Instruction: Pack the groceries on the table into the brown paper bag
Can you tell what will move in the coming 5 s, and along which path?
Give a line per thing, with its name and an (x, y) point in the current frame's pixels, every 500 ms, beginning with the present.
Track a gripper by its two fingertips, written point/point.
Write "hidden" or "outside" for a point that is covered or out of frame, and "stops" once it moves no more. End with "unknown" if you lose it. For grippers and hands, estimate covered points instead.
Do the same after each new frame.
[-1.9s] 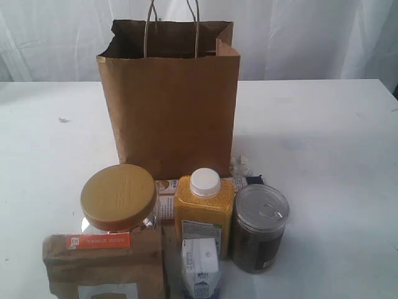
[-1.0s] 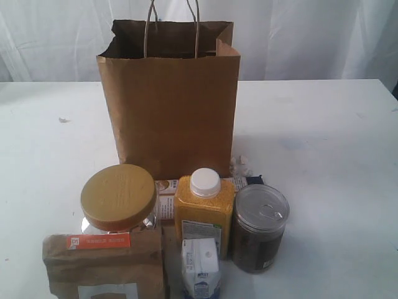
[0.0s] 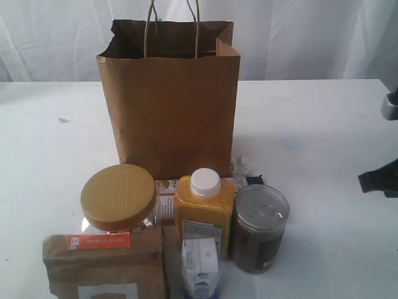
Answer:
yellow grain bottle with white cap: (204, 214) (204, 214) (204, 214) (204, 213) (204, 210) (201, 207) (202, 160) (251, 56) hidden hidden hidden
robot's right gripper: (387, 190)/(387, 190) (313, 165)/(313, 165) (254, 173)/(285, 145) (201, 205)/(214, 163) (204, 219)/(218, 181) (200, 218)/(214, 186) (195, 166)/(212, 136) (230, 54)/(267, 23) outside outside outside

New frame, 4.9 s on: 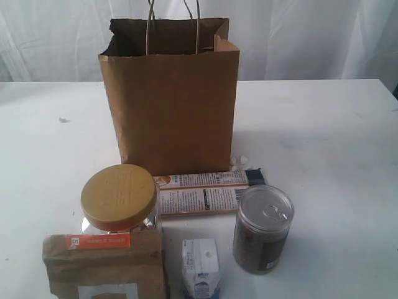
yellow grain bottle with white cap: hidden hidden (203, 2) (214, 1) (203, 3) (204, 17) (207, 27) (208, 33) hidden hidden hidden
brown paper bag with handles: (172, 97) (172, 97) (172, 97) (172, 97) (172, 97) (172, 97) (174, 96) (176, 96) (176, 92) (173, 89) (167, 90)
robot's right gripper: outside outside outside outside outside outside (199, 1)/(226, 1) (197, 23)/(222, 20) (194, 26)/(220, 23) (189, 35)/(214, 29) (198, 9)/(223, 3)

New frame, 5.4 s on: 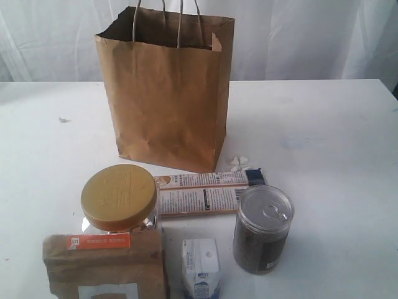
dark can with silver lid: (263, 229) (263, 229) (263, 229) (263, 229) (263, 229) (262, 230) (260, 232) (260, 232) (260, 232) (260, 232) (257, 208)
robot's right gripper: outside outside (329, 142)/(329, 142) (271, 172)/(315, 148) (238, 211)/(275, 178) (236, 218)/(273, 185) (237, 225)/(273, 191) (234, 215)/(271, 182) (230, 209)/(270, 175) (229, 226)/(273, 184) (236, 232)/(270, 206)

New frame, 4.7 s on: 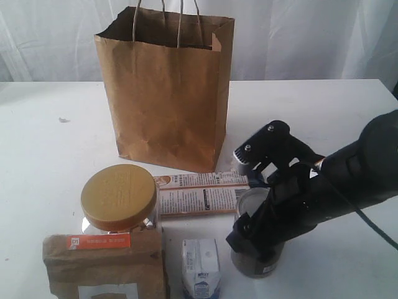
dark can with silver lid: (260, 232) (255, 191) (270, 187) (241, 121) (237, 55) hidden (284, 2) hidden hidden hidden hidden
robot's right gripper: (231, 243)/(273, 203) (218, 142)/(260, 122) (240, 177)/(288, 160) (213, 105)/(262, 100) (213, 28)/(264, 31) outside outside outside outside outside outside

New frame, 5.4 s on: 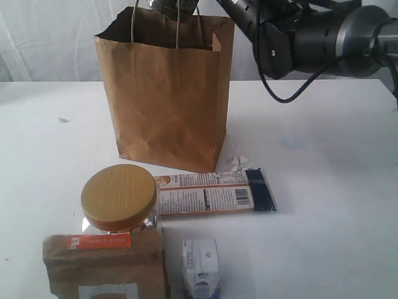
dark can with silver lid: (176, 1) (173, 11) (172, 14) (173, 24) (174, 34) hidden hidden hidden hidden hidden hidden
robot's right gripper: outside outside outside outside outside outside outside (342, 6)/outside (367, 110)/outside (385, 78)/(385, 78) outside

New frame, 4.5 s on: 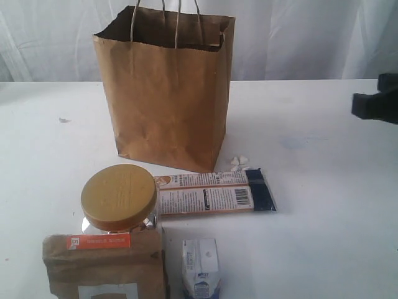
robot's right gripper: (385, 78)/(385, 78) outside outside (327, 93)/(327, 93) outside outside outside stops

